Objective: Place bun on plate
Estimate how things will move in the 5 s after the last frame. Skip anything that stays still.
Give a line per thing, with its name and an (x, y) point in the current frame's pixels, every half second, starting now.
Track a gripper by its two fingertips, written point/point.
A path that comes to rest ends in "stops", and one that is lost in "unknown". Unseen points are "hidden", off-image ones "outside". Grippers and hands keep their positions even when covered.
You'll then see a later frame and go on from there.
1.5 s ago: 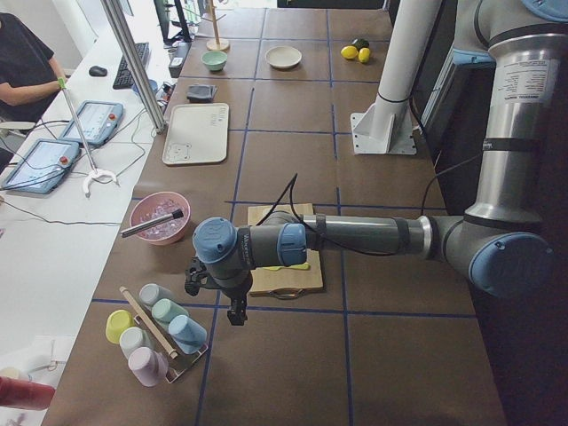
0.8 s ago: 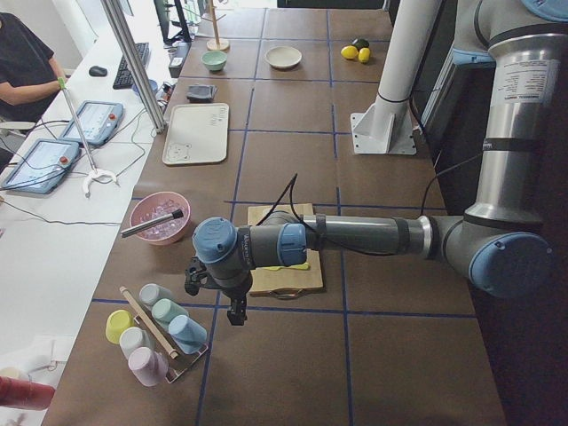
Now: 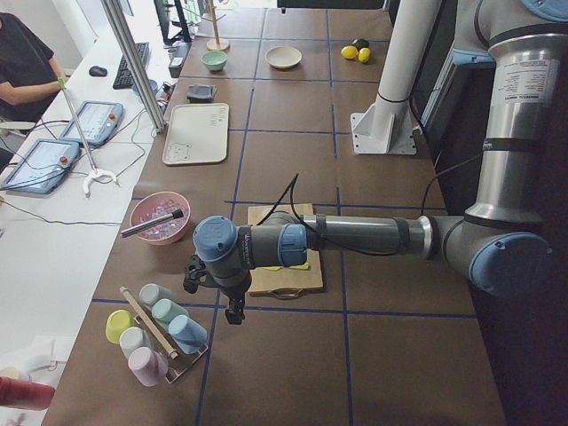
cream round plate: (283, 58) (283, 58) (283, 58) (283, 58) (283, 58) (282, 58) (279, 58) (275, 60) (262, 87) (268, 113) (272, 122)
robot's right gripper: (284, 17)/(285, 11) (282, 32)/(283, 26) (281, 46)/(282, 40) (282, 51)/(284, 45) (283, 53)/(284, 48) (284, 53)/(284, 50) (283, 51)/(283, 50) (274, 53)/(274, 53) (269, 79)/(270, 78) (276, 106)/(276, 106) (282, 113)/(282, 113)

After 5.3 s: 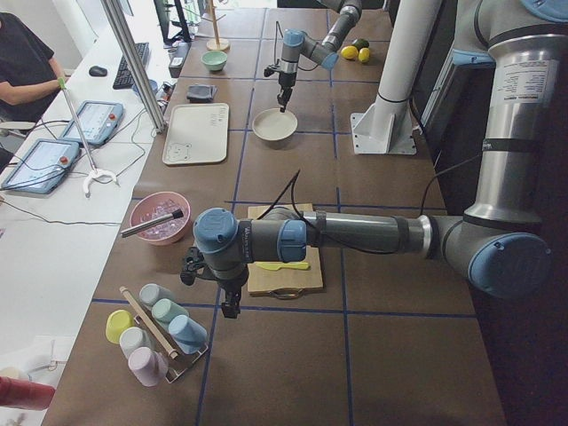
small white bun: hidden hidden hidden (272, 216) (272, 216) (272, 216) (272, 216) (272, 215) (270, 193) (269, 166) (271, 139)
robot's left gripper: (237, 312)/(244, 279) (236, 309)/(243, 277) (239, 264)/(245, 236) (261, 219)/(264, 195) (274, 210)/(274, 190) (272, 225)/(272, 206) (275, 226)/(275, 206) (274, 222)/(274, 210) (273, 217)/(273, 212) (272, 186)/(272, 181) (276, 138)/(276, 134)
robot's right gripper: (283, 114)/(283, 114) (281, 114)/(285, 110) (275, 105)/(281, 98) (269, 89)/(274, 81) (261, 66)/(264, 57) (264, 50)/(266, 41) (267, 39)/(267, 30) (267, 35)/(267, 26) (267, 33)/(267, 24) (270, 21)/(268, 11) (279, 5)/outside

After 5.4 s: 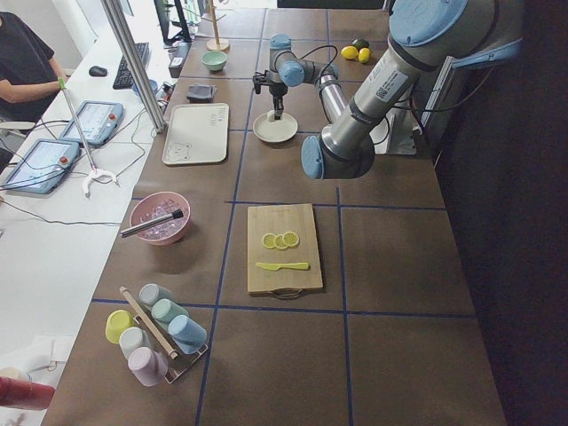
small white bun: (274, 116) (275, 123) (275, 125) stops
robot's left gripper: (277, 121)/(277, 117) (278, 124)/(277, 121) (277, 127)/(277, 123) (278, 130)/(277, 121) (273, 126)/(272, 113) (267, 139)/(270, 125) (254, 176)/(261, 160) (243, 232)/(253, 209) (243, 305)/(253, 274) (245, 323)/(252, 291) (243, 327)/(250, 293)

